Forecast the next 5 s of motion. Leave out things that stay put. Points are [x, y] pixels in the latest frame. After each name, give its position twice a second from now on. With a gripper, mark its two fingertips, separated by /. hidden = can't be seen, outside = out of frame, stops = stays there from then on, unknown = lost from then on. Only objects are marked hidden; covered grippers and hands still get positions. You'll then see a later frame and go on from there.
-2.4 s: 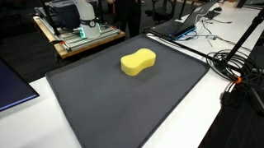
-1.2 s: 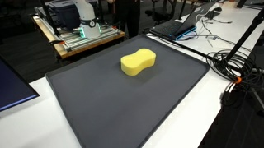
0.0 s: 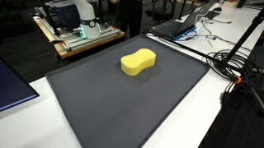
gripper: outside/[165, 1] [165, 10]/[172, 13] [171, 27]/[179, 25] [163, 43]/[173, 39] [145, 58]/[158, 53] [139, 58]/[154, 54] [138, 59]/[154, 55] [127, 64]/[145, 60] [118, 69]/[135, 66] [113, 69]/[128, 66] [106, 68]/[117, 64]

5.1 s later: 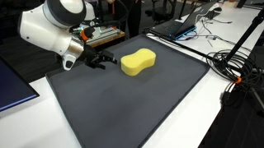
gripper: [105, 68]/[116, 63] [101, 62]/[112, 54] [103, 52]/[115, 43] [109, 45]/[123, 36] [117, 43]/[130, 36] [120, 40]/[133, 35] [119, 40]/[132, 35] [123, 34]/[135, 30] [128, 19]/[138, 18] [132, 11]/[140, 12] [132, 11]/[141, 12]

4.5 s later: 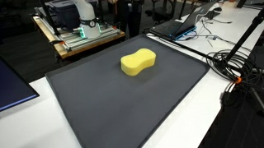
gripper: [132, 11]/[140, 12] [133, 11]/[141, 11] [150, 10]/[155, 9] [163, 22]/[164, 21] [168, 40]/[166, 37] [164, 53]/[161, 47] [157, 59]/[156, 52] [154, 60]/[153, 53] [152, 61]/[152, 55] [151, 59]/[151, 56] [151, 58]/[151, 57]

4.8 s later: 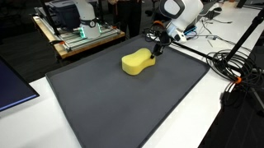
gripper: [151, 58]/[151, 57] [150, 57]/[151, 56] [150, 57]/[150, 56] [150, 57]/[150, 57] [149, 58]/[150, 56] [149, 59]/[151, 53] [150, 59]/[152, 51] [150, 55]/[154, 48] [144, 47]/[152, 42] [142, 31]/[153, 28] [147, 11]/[158, 12]

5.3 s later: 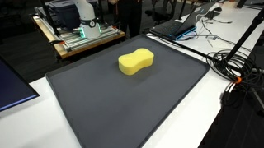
gripper: [154, 4]/[164, 8] [163, 11]/[170, 15] [164, 20]/[170, 25] [164, 28]/[170, 33] [166, 33]/[172, 37] [162, 48]/[170, 45] [155, 53]/[165, 47] [150, 52]/[161, 45] [149, 55]/[162, 48] [151, 58]/[167, 53] [157, 61]/[173, 55]

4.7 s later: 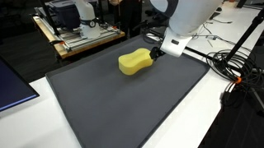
gripper: [154, 60]/[170, 55] [158, 61]/[173, 55] [159, 63]/[175, 57] [154, 58]/[169, 52] [145, 44]/[159, 39] [135, 33]/[147, 29] [122, 25]/[133, 22] [126, 14]/[135, 12] [124, 13]/[134, 12] [125, 13]/[135, 12] [124, 26]/[134, 19]

